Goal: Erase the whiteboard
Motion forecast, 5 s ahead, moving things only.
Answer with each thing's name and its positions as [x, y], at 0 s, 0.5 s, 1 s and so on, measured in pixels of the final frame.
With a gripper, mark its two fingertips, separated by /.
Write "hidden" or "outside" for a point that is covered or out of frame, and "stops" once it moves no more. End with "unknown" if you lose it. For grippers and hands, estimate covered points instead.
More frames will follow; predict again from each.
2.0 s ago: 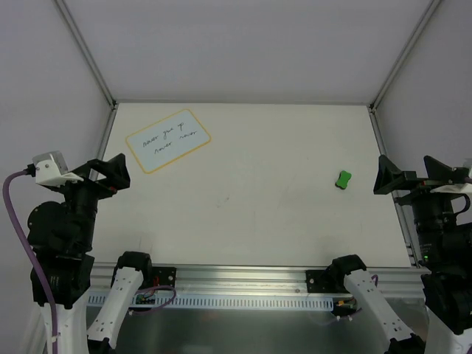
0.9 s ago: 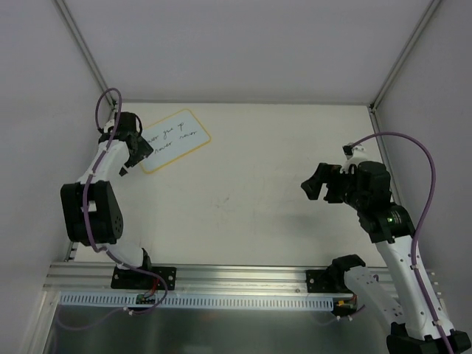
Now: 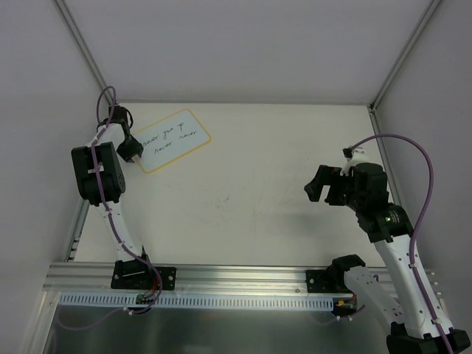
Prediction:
yellow-framed whiteboard: [168, 140] [169, 140] [184, 150] [184, 159] [184, 163] [184, 163] [196, 168] [227, 188] [239, 195] stops
robot's left gripper: [133, 161]/[139, 156] [138, 159]/[139, 159] [170, 179]/[170, 178] [181, 188]/[190, 184] [203, 155]/[215, 153] [209, 160]/[220, 159] [224, 164]/[230, 165] [266, 201]/[273, 204] [234, 168]/[259, 170] [185, 199]/[210, 193] [180, 203]/[203, 196]
robot's right gripper: [306, 187]/[331, 188] [313, 184]/[339, 187] [325, 173]/[352, 182] [318, 170]/[344, 178] [318, 170]/[345, 177] [320, 174]/[347, 181] [322, 176]/[349, 183] [324, 177]/[351, 185] [343, 173]/[366, 187] [341, 173]/[355, 182] [340, 178]/[349, 183]

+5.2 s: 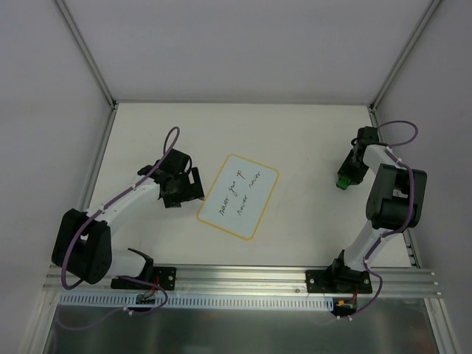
yellow-framed whiteboard: [239, 195] [239, 195] [239, 195] [239, 195] [239, 194] [240, 193] [242, 194] [245, 193] [245, 192] [245, 192] [250, 196]
green eraser: [344, 180] [332, 176] [288, 172] [264, 175] [260, 176] [251, 190] [254, 202] [266, 177] [265, 170] [252, 192] [259, 208]
robot's left gripper: [181, 204]/[202, 198] [186, 207]/[199, 204] [192, 208]/[201, 206] [195, 212]/[200, 211] [199, 212]/[200, 211] [200, 211]/[201, 211] [203, 211]/[204, 211] [205, 213]/[206, 213] [206, 213]/[207, 213] stops
robot's right gripper: [341, 179]/[348, 183] [329, 175]/[336, 177] [285, 171]/[292, 171] [261, 175]/[267, 174] [258, 174]/[264, 173] [246, 192]/[251, 190] [250, 209]/[256, 207] [264, 175]/[270, 175] [263, 171]/[269, 171] [248, 192]/[253, 190] [251, 219]/[257, 216]

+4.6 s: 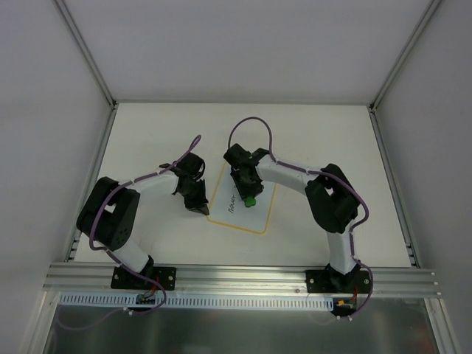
yellow-framed whiteboard: [245, 192] [251, 197] [253, 199] [253, 199] [254, 198] [256, 199] [258, 200] [258, 200] [262, 202] [271, 205] [266, 199]
green eraser: [249, 198] [261, 210] [265, 194] [262, 177] [250, 191] [256, 200] [262, 199] [248, 204] [245, 214] [255, 218] [249, 209]
robot's right gripper: [246, 200]/[252, 198] [254, 219]/[260, 217] [264, 184]/[270, 183] [258, 176]/[264, 175] [245, 188]/[251, 186] [250, 210]/[256, 208] [261, 198]/[267, 196] [241, 209]/[246, 207] [240, 215]/[245, 212] [256, 219]/[261, 217] [245, 209]/[251, 208]

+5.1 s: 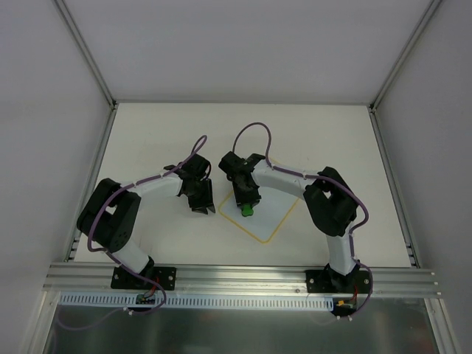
green eraser: [246, 207] [244, 206] [244, 205] [262, 199] [279, 193] [306, 187] [323, 186] [337, 185] stops
robot's left gripper: [208, 212]/[214, 210] [212, 207]/[217, 206] [218, 205]/[219, 205] [219, 205]/[219, 205] [221, 204]/[221, 203] [221, 203]/[222, 203] [220, 203]/[222, 202] [206, 192]/[229, 186] [166, 130]/[196, 129] [88, 97]/[130, 91] [76, 103]/[118, 96]
robot's right gripper: [244, 208]/[250, 207] [242, 206]/[248, 205] [241, 206]/[247, 205] [235, 205]/[242, 205] [266, 192]/[272, 194] [322, 177]/[328, 180] [335, 184]/[340, 187] [338, 163]/[361, 177] [382, 120]/[417, 132] [407, 119]/[452, 130] [402, 120]/[447, 128]

